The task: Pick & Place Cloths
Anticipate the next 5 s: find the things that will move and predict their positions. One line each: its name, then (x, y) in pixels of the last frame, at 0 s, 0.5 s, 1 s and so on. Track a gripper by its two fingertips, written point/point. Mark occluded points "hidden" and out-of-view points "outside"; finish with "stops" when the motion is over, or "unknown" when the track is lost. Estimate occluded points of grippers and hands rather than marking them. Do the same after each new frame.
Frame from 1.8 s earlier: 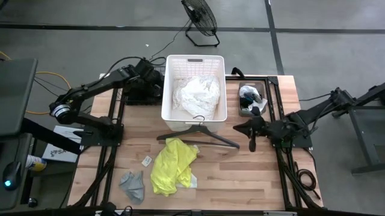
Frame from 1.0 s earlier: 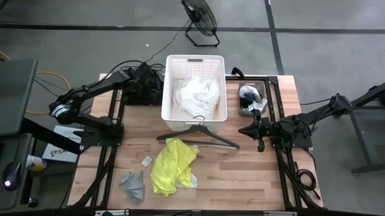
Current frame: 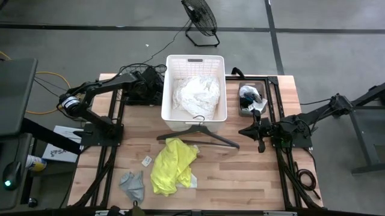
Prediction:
robot's left gripper: (150, 96)/(150, 97) (148, 96)/(149, 96) (144, 88)/(148, 89) (140, 79)/(148, 81) (137, 75)/(144, 78) (143, 90)/(146, 96) (155, 111)/(158, 118) (153, 140)/(155, 148) (148, 142)/(153, 148) (153, 151)/(157, 158) (157, 151)/(161, 156)

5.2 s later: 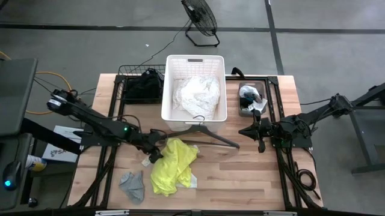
yellow cloth: (173, 166) (175, 167) (176, 167) (177, 168) (177, 170) (177, 170) (175, 170) (175, 163) (181, 141) (184, 107) (191, 73)
robot's left gripper: (159, 152)/(163, 157) (165, 157)/(167, 163) (166, 152)/(169, 159) (169, 151)/(172, 159) (172, 158)/(173, 166) (172, 160)/(173, 163) (172, 163)/(172, 164) (168, 158)/(167, 159) (169, 141)/(169, 143) (168, 106)/(168, 108) (180, 63)/(181, 65)

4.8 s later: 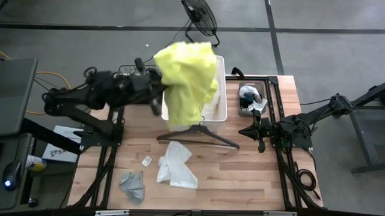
yellow cloth: (188, 79) (199, 61) (194, 73) (191, 89) (190, 91) (190, 92) (188, 91) (188, 90) (188, 89) (185, 101) (192, 90)
small white cloth: (176, 167) (176, 167) (176, 167) (176, 167) (176, 167) (176, 167) (176, 167) (176, 167) (176, 167) (177, 177) (176, 178)
dark gray clothes hanger: (198, 135) (198, 135) (198, 135) (198, 135) (198, 135) (198, 135) (198, 135) (198, 135) (198, 135) (197, 153) (195, 154)
white plastic basket: (194, 92) (194, 92) (194, 92) (194, 92) (194, 92) (194, 92) (194, 92) (194, 92) (194, 92) (194, 105) (200, 95)
robot's left gripper: (175, 76)/(176, 78) (190, 56)/(191, 57) (191, 63)/(192, 64) (191, 81)/(191, 82) (189, 93)/(190, 94) (187, 89)/(190, 97) (185, 80)/(187, 93) (182, 87)/(181, 102) (175, 118)/(168, 131) (170, 139)/(163, 152) (176, 114)/(173, 128)

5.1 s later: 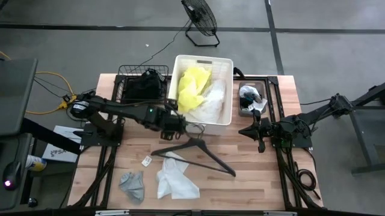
dark gray clothes hanger: (194, 154) (194, 155) (197, 166) (197, 166) (197, 166) (197, 166) (197, 166) (197, 166) (197, 166) (194, 169) (191, 170)
robot's left gripper: (177, 110)/(175, 124) (179, 107)/(178, 121) (178, 105)/(177, 119) (173, 103)/(173, 118) (163, 139)/(156, 153) (163, 155)/(158, 169) (167, 161)/(161, 174) (169, 167)/(163, 180) (167, 170)/(163, 180) (164, 178)/(163, 179) (169, 179)/(169, 180)

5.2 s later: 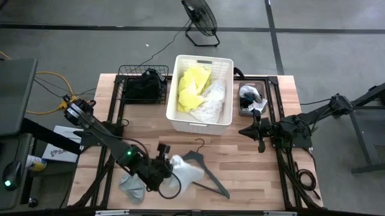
small white cloth: (181, 173) (175, 136) (169, 99) (160, 84) (149, 85) (138, 86) (138, 85) (139, 84) (141, 84) stops
black cloth: (144, 87) (144, 87) (144, 87) (144, 87) (144, 87) (144, 87) (145, 87) (147, 87) (150, 88) stops
robot's left gripper: (173, 168)/(172, 169) (172, 138)/(172, 139) (161, 100)/(161, 101) (148, 74)/(149, 75) (138, 73)/(139, 74) (135, 80)/(136, 81) (137, 89)/(138, 90) (140, 93)/(141, 93) (141, 92)/(145, 93) (139, 84)/(146, 86) (141, 83)/(146, 85)

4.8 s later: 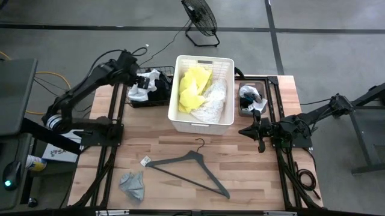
robot's left gripper: (137, 81)/(145, 83) (148, 92)/(148, 92) (152, 119)/(152, 119) (151, 139)/(151, 139) (149, 155)/(149, 155) (144, 174)/(144, 174) (140, 180)/(140, 183) (136, 184)/(137, 194) (132, 184)/(132, 194) (134, 177)/(133, 185) (134, 178)/(134, 179)

